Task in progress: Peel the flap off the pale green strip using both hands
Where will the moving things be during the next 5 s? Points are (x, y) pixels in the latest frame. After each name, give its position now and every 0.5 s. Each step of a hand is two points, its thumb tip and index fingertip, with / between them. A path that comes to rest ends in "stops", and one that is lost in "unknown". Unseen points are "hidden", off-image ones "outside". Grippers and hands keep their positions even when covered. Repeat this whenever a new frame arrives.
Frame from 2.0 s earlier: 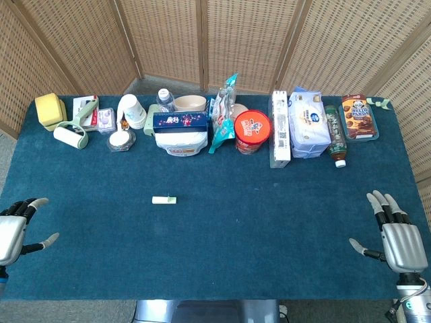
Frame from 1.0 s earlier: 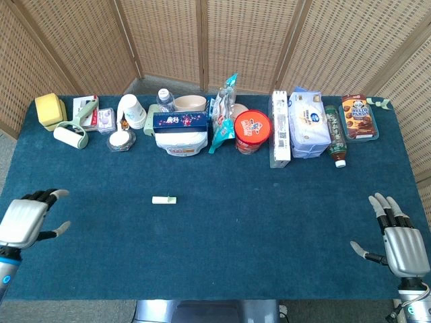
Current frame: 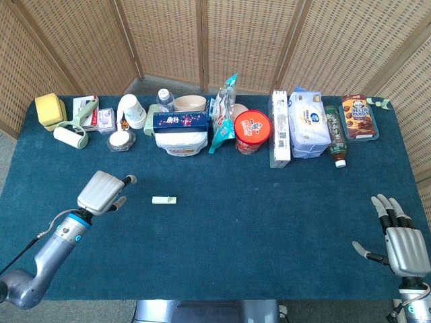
left hand: (125, 198)/(135, 181) (140, 204)/(143, 188) (150, 205)/(150, 191) (158, 207)/(158, 194) (160, 207)/(161, 194) (161, 205)/(162, 194) (161, 203)/(162, 194) (160, 201)/(162, 193) (156, 196)/(158, 188) (157, 199)/(162, 191) (162, 201)/(167, 193)
right hand: (353, 242)/(372, 197) (354, 243)/(374, 198) (356, 243)/(376, 200) (358, 245)/(379, 201) (359, 246)/(380, 202) (360, 246)/(381, 203) (360, 246)/(381, 203) (357, 245)/(379, 201) (347, 240)/(367, 196) (314, 229)/(327, 185) (291, 221)/(298, 183)

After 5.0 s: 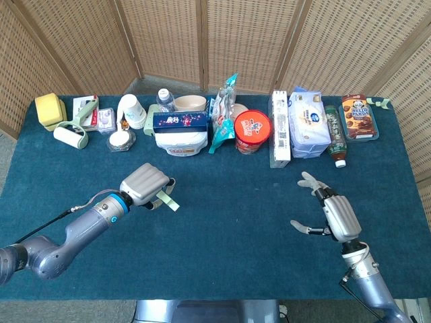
pale green strip: (168, 201) (176, 199) (182, 200) (188, 199) (192, 200) (199, 201) (205, 200) (207, 200) (208, 201) stops
thin pale green flap: (168, 200) (176, 198) (182, 199) (189, 199) (194, 200) (201, 200) (206, 199) (208, 200) (209, 200) stops
left hand: (162, 201)/(167, 193) (170, 199)/(176, 192) (176, 200)/(181, 193) (182, 199)/(187, 192) (187, 200)/(192, 193) (193, 201)/(199, 194) (199, 200)/(204, 193) (201, 200)/(206, 193) (202, 202)/(208, 194) stops
right hand: (291, 221)/(298, 183) (273, 215)/(276, 176) (263, 209)/(262, 186) (250, 211)/(253, 196) (242, 209)/(244, 195) (230, 209)/(231, 194) (221, 211)/(222, 196) (215, 213)/(215, 199) (212, 213)/(213, 198) (208, 214)/(209, 199) (207, 215)/(208, 200)

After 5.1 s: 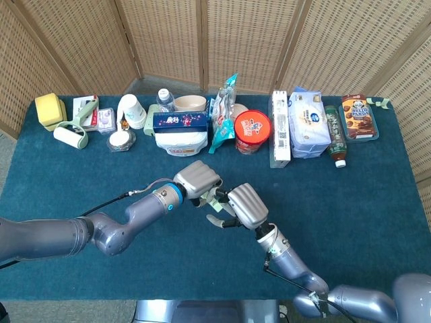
right hand: (207, 215)/(208, 201) (208, 214)/(210, 200) (210, 211)/(211, 197) (215, 208)/(210, 189) (218, 208)/(215, 188) (216, 210)/(213, 192) (214, 212)/(213, 196) (213, 212)/(214, 202) (214, 209)/(216, 205) stops

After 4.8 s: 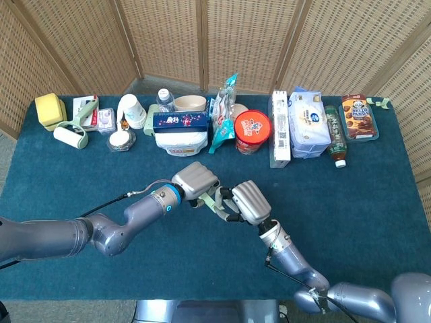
pale green strip: (208, 201) (207, 201) (203, 197) (194, 196) (191, 195) (188, 195) (184, 197) stops
thin pale green flap: (210, 201) (210, 201) (217, 199) (237, 193) (259, 196) (275, 200) (274, 197) (266, 188) stops
left hand: (203, 201)/(208, 194) (203, 201)/(208, 194) (198, 198)/(204, 190) (189, 196)/(194, 189) (186, 196)/(190, 189) (186, 197)/(188, 189) (190, 196)/(188, 186) (180, 194)/(178, 181) (142, 198)/(141, 179) (86, 210)/(82, 187) (65, 220)/(58, 196)
right hand: (215, 207)/(218, 206) (215, 207)/(219, 205) (224, 203)/(229, 203) (236, 197)/(243, 201) (258, 199)/(265, 205) (274, 202)/(276, 200) (276, 208)/(274, 183) (278, 212)/(283, 170) (298, 208)/(310, 167) (327, 207)/(347, 167) (342, 208)/(367, 169)

